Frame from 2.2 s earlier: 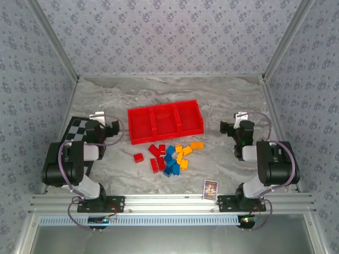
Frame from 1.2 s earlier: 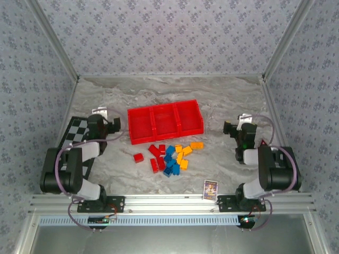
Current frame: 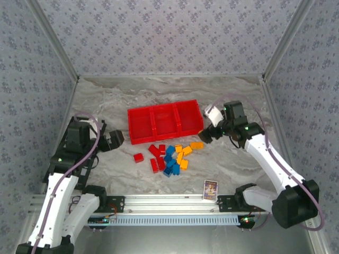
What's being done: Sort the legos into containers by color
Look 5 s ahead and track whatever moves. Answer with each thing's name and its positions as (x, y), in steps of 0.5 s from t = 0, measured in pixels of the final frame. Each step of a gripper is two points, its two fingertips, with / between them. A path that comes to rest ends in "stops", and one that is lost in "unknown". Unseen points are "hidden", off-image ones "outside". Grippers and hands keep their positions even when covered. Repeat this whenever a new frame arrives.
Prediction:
long yellow lego brick: (197, 146) (197, 146) (197, 146) (197, 146) (196, 146) (196, 146) (198, 142) (188, 114) (185, 115) (184, 113) (184, 110)
robot's left gripper: (102, 141)/(120, 135) (106, 146)/(123, 144) (104, 146)/(121, 145) (104, 146)/(121, 145) (104, 146)/(122, 145) (104, 146)/(122, 145) (105, 145)/(122, 145) stops
robot's right gripper: (201, 132)/(214, 119) (206, 151)/(210, 133) (201, 153)/(203, 136) (196, 151)/(196, 135) (196, 153)/(195, 140) (197, 152)/(197, 145) (199, 146)/(199, 141) (185, 111)/(188, 107) (183, 112)/(188, 107) (183, 110)/(193, 104) (192, 114)/(206, 114)

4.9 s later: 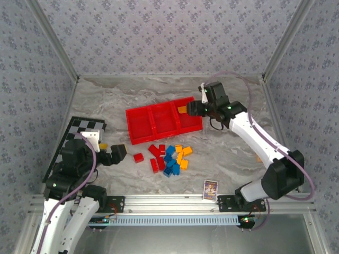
small yellow lego brick: (187, 151) (187, 151) hidden hidden (189, 150) (189, 150) (189, 150) (190, 149) hidden (188, 112) (185, 116)
robot's left gripper: (107, 145)/(124, 145) (106, 146)/(124, 145) (106, 145)/(123, 145) (106, 145)/(124, 145) (106, 146)/(124, 145) (106, 146)/(124, 145) (107, 146)/(124, 145) (108, 146)/(126, 145) (114, 147)/(130, 148) (126, 153)/(142, 157) (126, 153)/(142, 157)
robot's right gripper: (190, 108)/(204, 107) (191, 150)/(205, 148) (185, 160)/(198, 155) (185, 155)/(197, 151) (187, 151)/(199, 148) (183, 148)/(195, 144) (186, 151)/(195, 148) (188, 150)/(195, 148) (189, 113)/(196, 112) (186, 112)/(193, 110) (184, 112)/(195, 111)

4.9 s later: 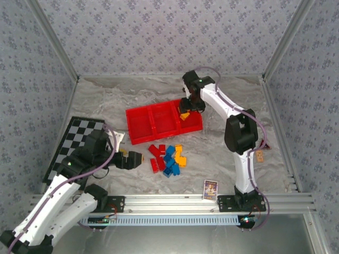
small yellow lego brick: (179, 149) (179, 149) (179, 149) (179, 149) (182, 149) (188, 148) (193, 148) hidden hidden hidden hidden
robot's right gripper: (185, 112)/(195, 110) (187, 120)/(203, 119) (185, 140)/(203, 141) (177, 144)/(192, 144) (177, 147)/(190, 146) (186, 144)/(197, 144) (187, 142)/(202, 144) (191, 145)/(201, 148) (193, 147)/(199, 148) (189, 130)/(195, 130) (188, 112)/(194, 112)

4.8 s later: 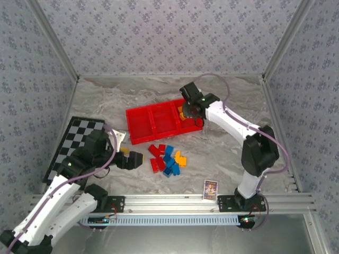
robot's left gripper: (128, 152)/(143, 156) (129, 152)/(144, 156) (129, 152)/(144, 157) (130, 153)/(145, 157) (145, 155)/(163, 164) (162, 146)/(177, 154) (163, 139)/(174, 144) (164, 144)/(172, 147) (165, 148)/(173, 151) (163, 150)/(172, 153) (164, 151)/(172, 154)
robot's right gripper: (189, 112)/(194, 112) (185, 115)/(196, 114) (183, 117)/(197, 117) (186, 135)/(206, 136) (219, 154)/(239, 159) (215, 157)/(235, 161) (213, 157)/(232, 160) (217, 156)/(236, 159) (218, 155)/(237, 158) stops

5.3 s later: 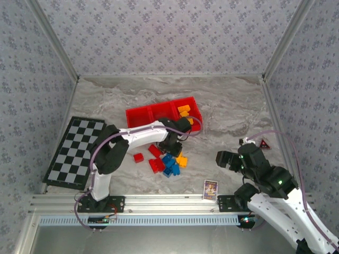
blue lego brick: (171, 152) (171, 151) (171, 149) hidden hidden hidden hidden (165, 115) stops
robot's left gripper: (167, 151)/(174, 154) (171, 150)/(176, 152) (169, 142)/(174, 145) (165, 109)/(170, 111) (160, 112)/(168, 113) (153, 113)/(171, 115) (158, 137)/(175, 145) (171, 149)/(184, 156) (179, 151)/(190, 157) (178, 150)/(186, 153) (177, 152)/(183, 155)

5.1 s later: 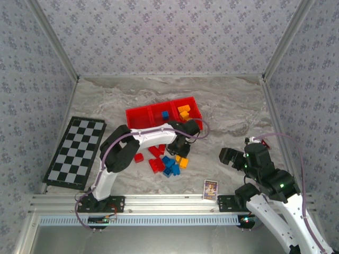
long yellow lego brick: (180, 157) (179, 157) (186, 132) (190, 110) (189, 110) (189, 115) stops
robot's left gripper: (177, 153)/(182, 155) (178, 152)/(181, 153) (187, 128)/(191, 129) (188, 100)/(192, 101) (187, 100)/(192, 101) (176, 101)/(194, 106) (172, 119)/(190, 128) (172, 148)/(187, 155) (177, 158)/(189, 163) (180, 159)/(190, 163) (180, 161)/(187, 164)
robot's right gripper: (223, 151)/(242, 157) (223, 151)/(242, 157) (223, 151)/(242, 157) (224, 152)/(242, 158) (225, 153)/(243, 160) (226, 154)/(244, 161) (227, 157)/(245, 164) stops

